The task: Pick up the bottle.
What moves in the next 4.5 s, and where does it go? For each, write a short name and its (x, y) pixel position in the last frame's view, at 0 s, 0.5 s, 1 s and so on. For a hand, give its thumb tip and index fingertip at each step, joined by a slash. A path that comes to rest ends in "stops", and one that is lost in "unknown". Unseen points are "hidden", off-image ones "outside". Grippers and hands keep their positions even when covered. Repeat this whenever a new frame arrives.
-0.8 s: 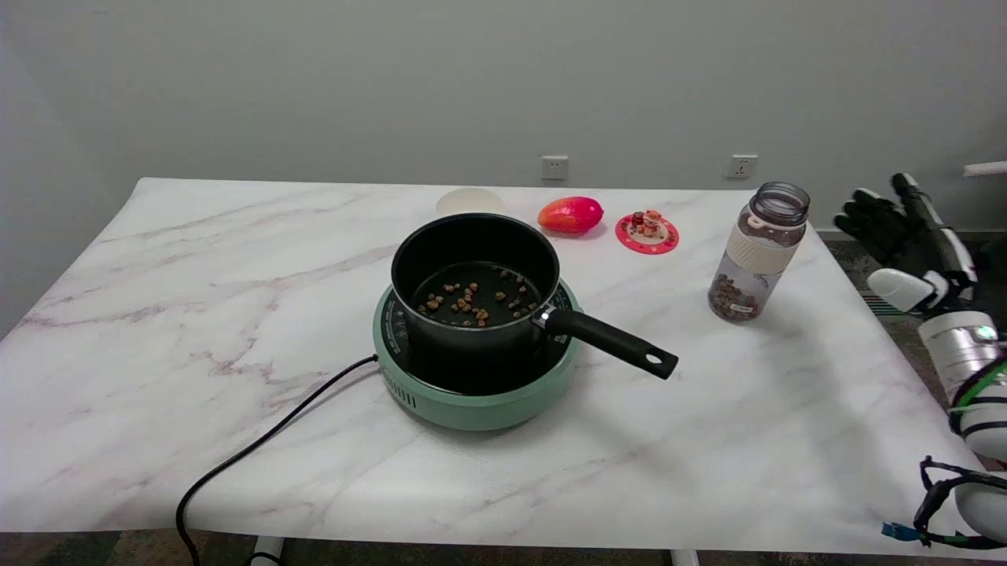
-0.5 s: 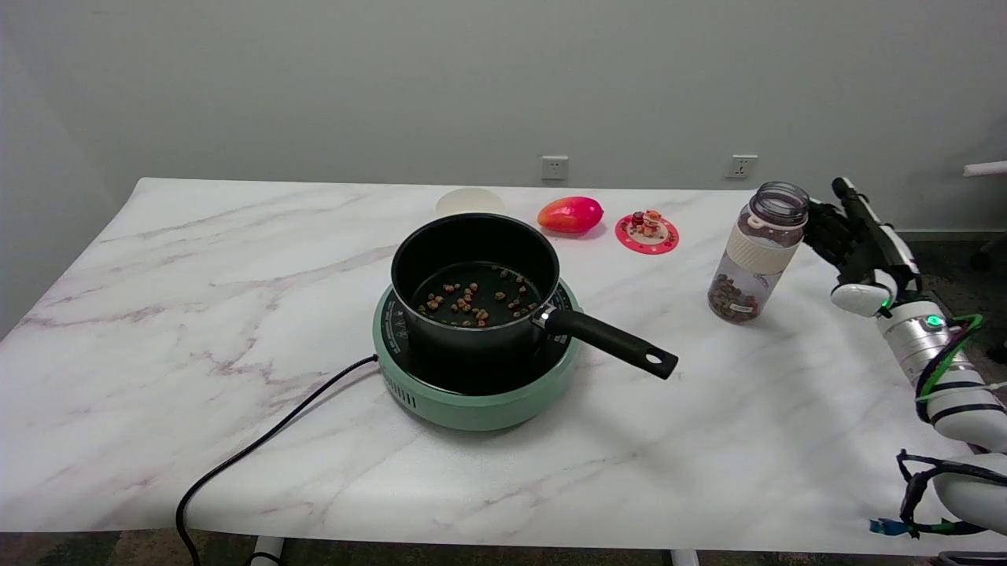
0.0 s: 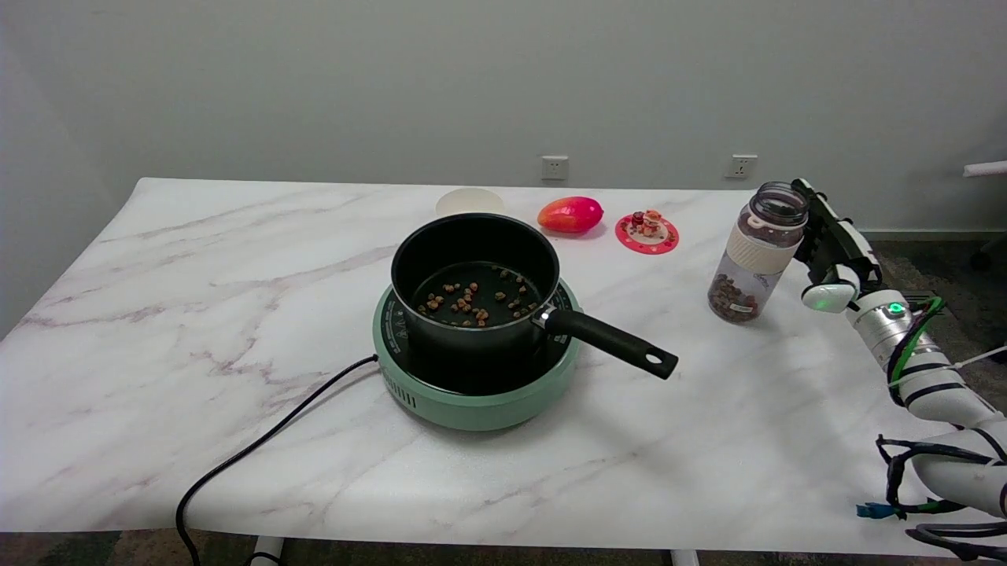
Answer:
clear bottle with beige sleeve: (758, 253) (758, 253) (758, 253) (758, 253) (758, 253) (764, 256) (766, 257) (768, 257) (769, 251) (764, 232)
five-fingered robot hand: (807, 297)/(798, 184) (788, 296)/(773, 182) (749, 288)/(755, 189) (730, 280)/(746, 197) (732, 280)/(744, 203) (737, 277)/(743, 212) (739, 275)/(746, 215) (740, 273)/(749, 217) (740, 272)/(750, 214) (736, 256)/(745, 198)

